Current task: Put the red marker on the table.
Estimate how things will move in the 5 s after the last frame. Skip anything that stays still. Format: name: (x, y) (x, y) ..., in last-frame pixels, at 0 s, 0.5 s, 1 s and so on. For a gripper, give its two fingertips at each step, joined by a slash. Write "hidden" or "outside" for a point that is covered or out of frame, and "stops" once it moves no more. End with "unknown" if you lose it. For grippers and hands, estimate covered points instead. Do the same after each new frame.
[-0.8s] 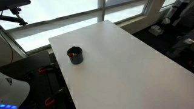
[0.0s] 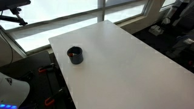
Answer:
gripper: outside (63, 16)/(52, 10) (68, 29)/(56, 21) (74, 33)/(62, 25) (81, 43)/(70, 36) (84, 46)/(74, 39) (81, 45)/(71, 39) (77, 46)/(68, 40) (74, 51)/(65, 45) (74, 55)/(67, 49) (78, 58)/(71, 53)

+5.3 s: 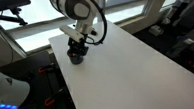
red marker: (74, 55) (74, 55) (75, 55) (76, 55) (76, 54) (76, 51) (76, 48) (76, 45) (78, 51) (81, 59) (85, 67)
gripper: (79, 59)/(71, 53) (78, 59)/(72, 54) (76, 58)/(73, 56) (75, 57)/(73, 56) (76, 56)/(74, 54) (76, 51)/(74, 50) (73, 48)/(71, 47) (70, 44)/(68, 43) (72, 51)/(70, 49) (75, 64)/(74, 61) (80, 70)/(79, 67)

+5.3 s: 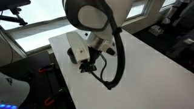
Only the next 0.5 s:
gripper: (83, 72)/(81, 69) (87, 75)/(86, 72)

